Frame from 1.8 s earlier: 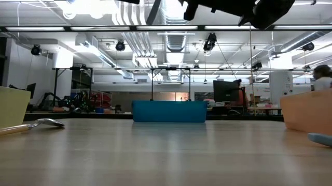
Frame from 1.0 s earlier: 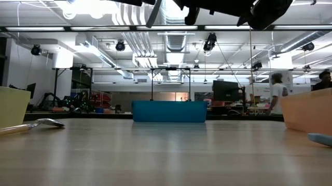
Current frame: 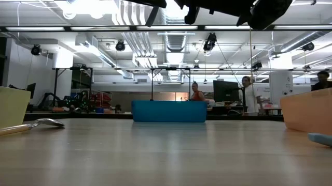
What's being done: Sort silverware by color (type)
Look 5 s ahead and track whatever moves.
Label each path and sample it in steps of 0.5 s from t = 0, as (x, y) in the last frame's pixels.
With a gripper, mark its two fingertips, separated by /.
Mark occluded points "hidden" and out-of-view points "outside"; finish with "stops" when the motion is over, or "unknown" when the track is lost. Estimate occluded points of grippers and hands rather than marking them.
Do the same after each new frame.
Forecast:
gray-handled spoon: (155, 9) (155, 9) (155, 8) (137, 11) (108, 15) (39, 35) (11, 58) (7, 69) (6, 78) (6, 81) hidden
robot's left gripper: (153, 4)/(162, 5) (155, 4)/(160, 5) (159, 2)/(160, 2) outside (117, 15)/(118, 14) (34, 37)/(36, 35) outside outside outside outside outside
robot's right gripper: outside outside outside outside outside (164, 4)/(168, 9) (164, 5)/(168, 9) (168, 12)/(172, 14) outside outside outside

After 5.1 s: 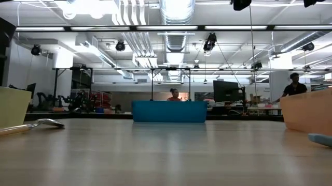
wooden-handled spoon: (29, 127) (29, 127) (29, 127) (29, 127) (29, 127) (29, 127) (29, 127) (33, 127) (40, 128) (48, 126) (84, 85)
robot's left gripper: outside outside (51, 59)/(59, 57) (60, 82)/(68, 82) (44, 101)/(55, 104) (34, 114)/(47, 119) (32, 121)/(44, 126) (36, 127)/(49, 132) (46, 131)/(53, 132) (54, 131)/(55, 131) (99, 88)/(100, 88)

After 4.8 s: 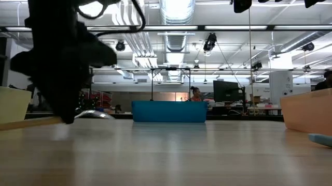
wooden-handled spoon: (54, 120) (118, 44) (145, 7) (140, 2) (137, 4) (135, 6) (134, 7) (136, 9) (139, 10) stops
robot's left gripper: (68, 120)/(68, 121) (142, 32)/(142, 32) outside outside outside outside outside outside outside outside outside

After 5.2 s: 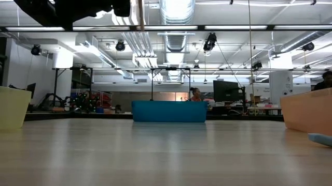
wooden-handled spoon: (141, 10) (201, 9) (269, 15) (307, 45) (321, 76) (326, 86) hidden hidden hidden hidden hidden
robot's left gripper: outside outside outside outside outside outside outside outside outside outside (135, 4)/outside
robot's right gripper: outside (174, 0)/(174, 1) (262, 25)/(263, 25) (318, 50)/(319, 50) outside outside outside outside outside (330, 112)/outside (299, 81)/(303, 82)

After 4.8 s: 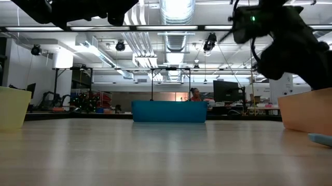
gray-handled spoon: (323, 139) (323, 139) (323, 139) (323, 139) (323, 139) (323, 139) (323, 139) (323, 141) (317, 143) (257, 105) (200, 84)
robot's left gripper: outside (131, 4)/outside outside outside outside outside outside outside outside outside (133, 12)/outside
robot's right gripper: outside (238, 56)/(240, 58) (214, 47)/(215, 49) (238, 59)/(238, 62) (328, 62)/(319, 65) outside/(315, 74) outside/(319, 114) outside (330, 143)/(322, 141) (226, 72)/(223, 71) (186, 76)/(182, 73)

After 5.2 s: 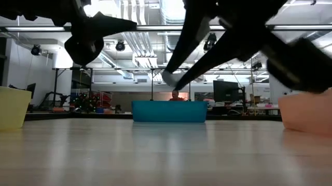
gray-handled spoon: (177, 80) (159, 76) (151, 71) (149, 70) (146, 70) (144, 71) (144, 70) (144, 69) (144, 68) (130, 37) hidden
robot's left gripper: (134, 22)/outside (138, 49)/(141, 34) (148, 62)/(153, 52) (152, 67)/(158, 60) (158, 60)/(158, 59) (156, 62)/(156, 62) (156, 62)/(156, 62) (156, 61)/(156, 61) (156, 61)/(156, 61) (147, 31)/(147, 31) outside
robot's right gripper: (177, 80)/(173, 76) (154, 87)/(150, 83) (149, 80)/(146, 78) (147, 81)/(144, 79) (146, 80)/(143, 78) (147, 81)/(140, 77) (148, 81)/(139, 75) (149, 80)/(141, 74) (152, 69)/(146, 65) (156, 18)/(153, 13) (152, 18)/(152, 15)

